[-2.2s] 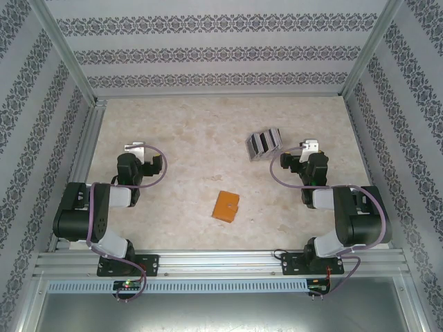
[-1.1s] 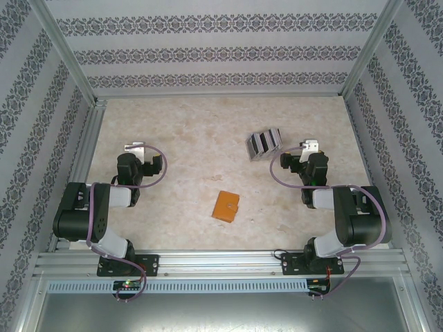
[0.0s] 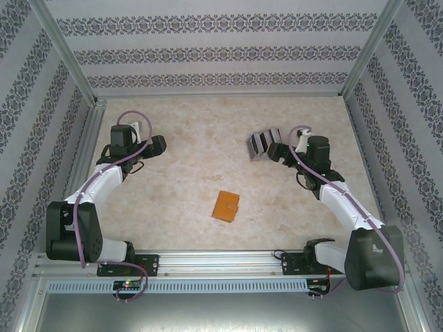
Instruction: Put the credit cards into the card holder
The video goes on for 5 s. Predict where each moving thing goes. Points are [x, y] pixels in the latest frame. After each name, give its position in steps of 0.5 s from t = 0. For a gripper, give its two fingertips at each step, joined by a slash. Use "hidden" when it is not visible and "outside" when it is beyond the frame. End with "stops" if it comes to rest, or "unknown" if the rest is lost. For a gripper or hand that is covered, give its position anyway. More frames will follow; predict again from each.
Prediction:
orange card holder: [226, 206] [226, 206] [226, 206] [224, 206] [226, 199] [216, 169] stops
robot's left gripper: [141, 147]/[162, 141] [154, 156]/[174, 148] [156, 156]/[176, 148] [155, 158]/[174, 150] [154, 159]/[173, 150] [158, 160]/[178, 151] [165, 158]/[184, 151] [172, 158]/[190, 151] [176, 157]/[193, 150] [176, 161]/[192, 154] [180, 159]/[194, 152]
robot's right gripper: [271, 147]/[290, 151] [226, 206]/[242, 200] [225, 210]/[236, 204] [227, 210]/[235, 203] [230, 199]/[234, 197] [218, 170]/[224, 168] [217, 157]/[224, 155] [216, 163]/[224, 161] [214, 167]/[221, 165] [216, 168]/[223, 166] [217, 169]/[224, 167]

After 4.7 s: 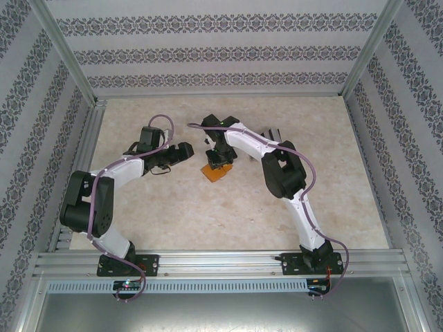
orange card holder: [217, 169] [217, 170] [218, 171] [217, 167] [217, 165] [215, 158] [212, 151] stops
robot's left gripper: [178, 159]/[193, 153] [180, 160]/[194, 152] [184, 163]/[198, 155] [189, 164]/[202, 157] [197, 157]/[208, 152] [205, 156]/[213, 152] [211, 151]/[213, 149] stops
robot's right gripper: [216, 168]/[223, 166] [218, 169]/[224, 167] [220, 172]/[225, 170] [222, 167]/[223, 167] [221, 164]/[222, 164] [220, 159]/[220, 159] [219, 153]/[219, 153] [222, 151]/[226, 152] [216, 152]/[223, 153] [214, 154]/[222, 153] [218, 153]/[220, 153]

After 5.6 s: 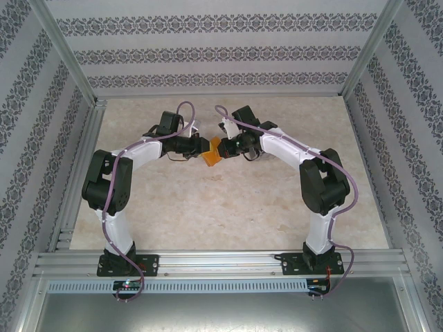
orange card holder: [213, 151] [210, 151] [209, 151] [200, 147] [202, 147] [205, 150] [206, 151] [205, 151] [205, 151] [205, 153] [215, 164]
robot's left gripper: [212, 150]/[213, 150] [209, 150]/[210, 149] [207, 151]/[209, 150] [195, 145]/[196, 144] [201, 146]/[202, 145] [206, 149]/[207, 148] [205, 150]/[207, 149] [204, 150]/[205, 149] [204, 152]/[206, 151] [202, 151]/[203, 150] [192, 156]/[199, 150]
robot's right gripper: [219, 154]/[220, 153] [218, 153]/[219, 153] [218, 153]/[218, 153] [223, 162]/[224, 162] [214, 154]/[219, 154] [210, 152]/[215, 152] [211, 153]/[212, 153] [211, 153]/[211, 153] [212, 155]/[212, 155] [212, 159]/[212, 159] [217, 159]/[218, 159]

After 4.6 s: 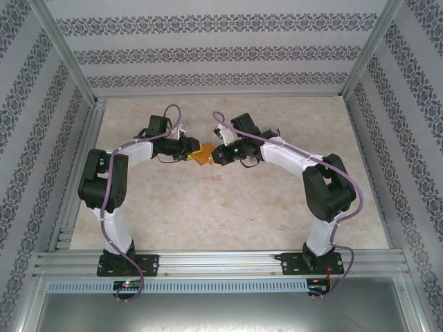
orange card holder: [205, 154] [217, 167] [221, 167] [225, 166] [229, 165] [232, 168] [234, 171] [236, 171] [238, 171] [236, 170] [231, 169]
robot's left gripper: [200, 153]/[203, 149] [192, 156]/[199, 151] [198, 153]/[205, 150] [210, 156]/[218, 156] [217, 159]/[226, 161] [219, 161]/[225, 162] [220, 162]/[226, 163] [218, 168]/[226, 169] [218, 171]/[226, 171] [226, 168]/[227, 168] [213, 165]/[215, 165]
robot's right gripper: [212, 159]/[212, 159] [218, 159]/[219, 159] [225, 160]/[225, 160] [232, 155]/[233, 155] [231, 154]/[231, 153] [231, 154]/[232, 154] [236, 157]/[236, 157] [245, 171]/[245, 171] [255, 177]/[256, 177] [257, 179]/[257, 179] [248, 170]/[248, 170]

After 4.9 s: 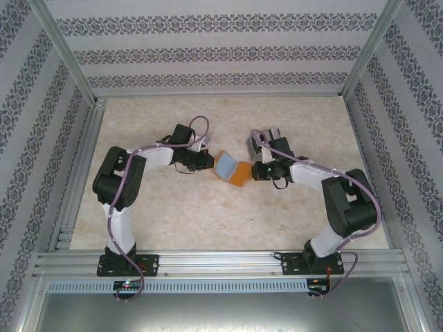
orange card holder: [232, 169] [228, 168] [224, 167] [223, 165] [215, 164] [213, 164] [214, 166] [219, 167] [219, 167] [217, 168] [215, 171]
robot's left gripper: [215, 166]/[216, 166] [209, 167]/[213, 165] [210, 165]/[213, 165] [210, 163]/[211, 163] [201, 159]/[201, 159] [202, 162]/[203, 162] [205, 166]/[206, 166] [212, 163]/[214, 162] [212, 161]/[212, 161] [203, 166]/[203, 166] [198, 175]/[198, 175]
robot's right gripper: [252, 173]/[253, 173] [238, 167]/[238, 167] [239, 169]/[239, 169] [240, 168]/[240, 168] [234, 154]/[241, 154] [216, 164]/[222, 166] [215, 164]/[220, 166] [217, 166]/[223, 169] [218, 166]/[223, 168] [229, 156]/[235, 159] [218, 170]/[223, 171]

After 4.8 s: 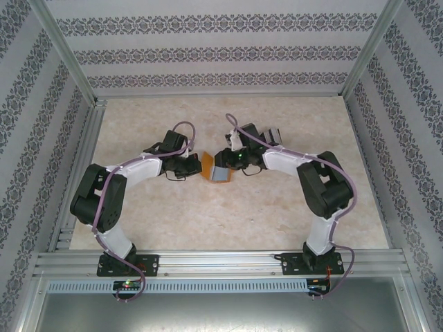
robot's left gripper: [201, 170]/[201, 170] [196, 180]/[196, 180] [191, 186]/[197, 183] [189, 151]/[198, 148] [214, 141]/[218, 139] [207, 164]/[210, 163] [213, 176]/[215, 175] [212, 174]/[215, 173] [216, 171]/[219, 170] [219, 173]/[222, 172] [219, 173]/[222, 173]
robot's right gripper: [215, 163]/[220, 164] [221, 167]/[226, 169] [222, 160]/[228, 162] [221, 155]/[226, 156] [232, 170]/[235, 171] [229, 171]/[232, 172] [223, 158]/[226, 158] [242, 140]/[247, 141] [272, 138]/[280, 142] [276, 133]/[284, 137] [270, 131]/[277, 135]

